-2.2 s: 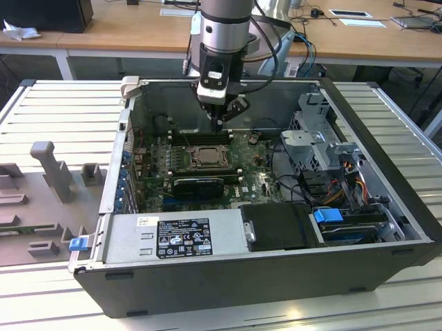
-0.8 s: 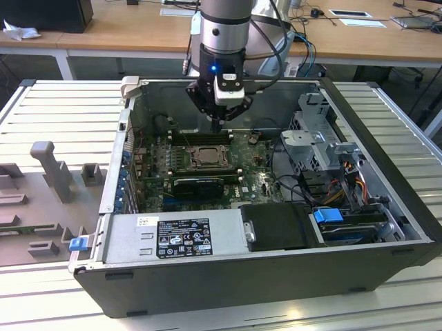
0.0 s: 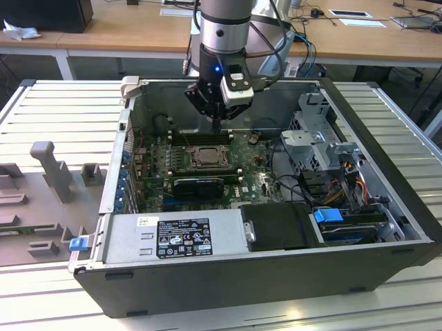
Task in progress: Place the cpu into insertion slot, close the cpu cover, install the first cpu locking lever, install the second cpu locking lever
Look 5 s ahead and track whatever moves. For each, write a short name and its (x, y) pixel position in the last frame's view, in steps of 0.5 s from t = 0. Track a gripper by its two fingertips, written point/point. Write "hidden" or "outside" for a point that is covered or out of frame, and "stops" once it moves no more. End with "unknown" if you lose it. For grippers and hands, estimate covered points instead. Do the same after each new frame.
gripper: (217, 133)/(216, 133) (217, 133)/(216, 133) (217, 133)/(217, 133) (216, 133)/(216, 133) (214, 133)/(214, 133) (209, 133)/(209, 134) (201, 134)/(201, 134) (192, 134)/(192, 134) (181, 135)/(181, 135) (173, 133)/(172, 133) (174, 132)/(173, 132)

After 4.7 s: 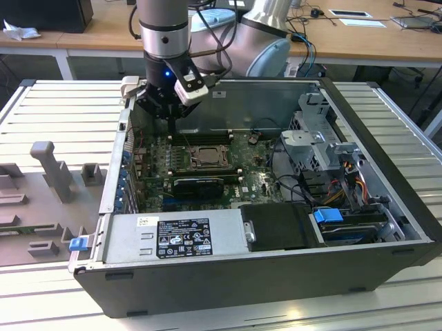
metal CPU locking lever: (185, 137) (186, 137) (189, 136) (197, 138) (204, 140) (204, 140) (204, 140) (204, 140) stops
gripper: (173, 133)/(172, 133) (178, 132)/(177, 132) (185, 132)/(185, 132) (196, 133)/(196, 133) (203, 133)/(203, 133) (204, 134)/(204, 134) (205, 136)/(205, 136) (208, 136)/(207, 136) (210, 137)/(210, 137) (212, 139)/(211, 139) (213, 141)/(212, 141)

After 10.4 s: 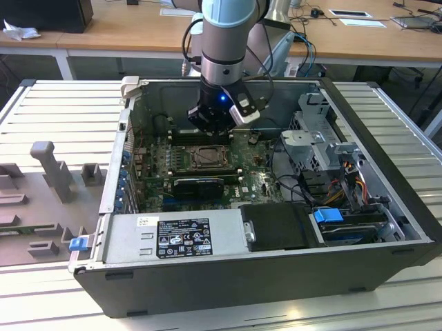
gripper: (214, 143)/(214, 143) (215, 143)/(214, 143) (215, 144)/(214, 144) (215, 144)/(214, 144) (215, 139)/(215, 139) (216, 137)/(215, 137) (216, 141)/(216, 141) (217, 150)/(217, 150) (218, 158)/(218, 158) (213, 160)/(213, 160) (201, 163)/(201, 163)

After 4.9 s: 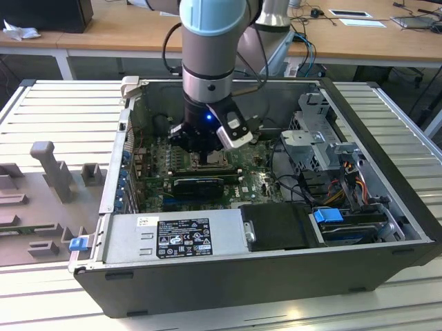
gripper: (203, 163)/(203, 163) (200, 165)/(199, 165) (196, 168)/(196, 168) (192, 167)/(192, 167) (191, 167)/(191, 167) (191, 168)/(191, 168) (191, 167)/(191, 167) (191, 166)/(191, 166) (191, 158)/(190, 158) (191, 149)/(191, 149) (205, 148)/(204, 148)

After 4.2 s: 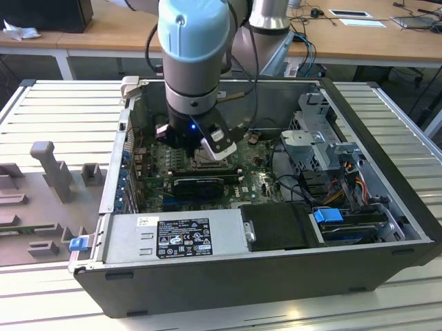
gripper: (191, 153)/(190, 153) (196, 148)/(196, 148) (207, 149)/(207, 149) (208, 157)/(208, 157) (200, 161)/(200, 161) (195, 166)/(195, 166) (194, 169)/(194, 169) (193, 171)/(193, 171) (192, 169)/(191, 169) stops

